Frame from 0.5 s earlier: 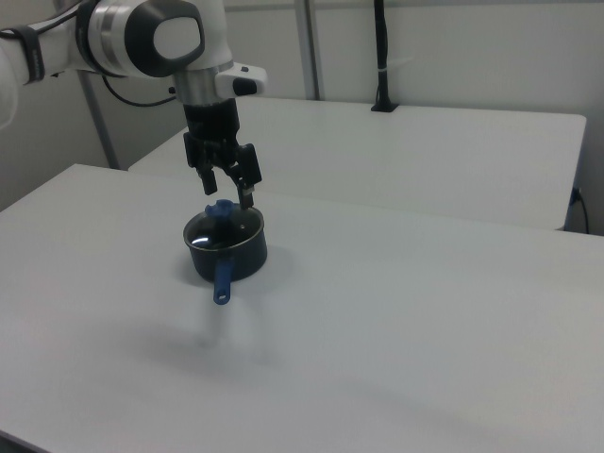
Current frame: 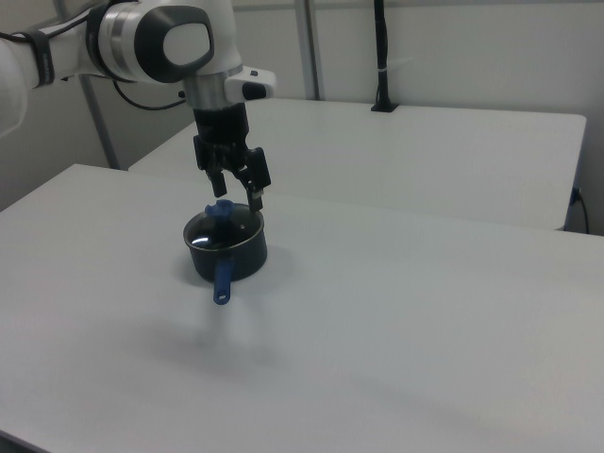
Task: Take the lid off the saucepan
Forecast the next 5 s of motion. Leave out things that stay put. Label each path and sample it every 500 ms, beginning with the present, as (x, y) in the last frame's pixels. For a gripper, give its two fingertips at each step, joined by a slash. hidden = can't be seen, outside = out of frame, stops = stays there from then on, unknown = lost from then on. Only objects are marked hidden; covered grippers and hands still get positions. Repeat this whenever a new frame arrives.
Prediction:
glass lid with blue knob: (224, 226) (224, 226) (224, 226) (224, 226) (224, 225) (224, 225) (209, 224) (182, 222) (155, 221) (135, 234) (121, 262)
robot gripper: (220, 195)/(256, 210) (216, 194)/(248, 209) (212, 193)/(241, 208) (208, 192)/(234, 207) (209, 198)/(229, 210) (210, 205)/(225, 214) (196, 207)/(209, 216) (169, 206)/(183, 215) (143, 205)/(158, 214) (123, 219)/(139, 227) (110, 247)/(125, 256)

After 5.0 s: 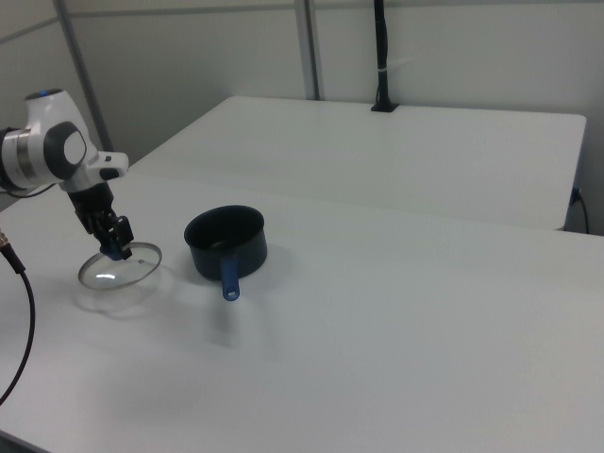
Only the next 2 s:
glass lid with blue knob: (120, 264) (118, 271) (116, 277) (114, 282) (114, 282)
robot gripper: (109, 250)/(124, 259) (107, 244)/(127, 253) (105, 238)/(130, 248) (112, 223)/(142, 233) (143, 184)/(180, 191)

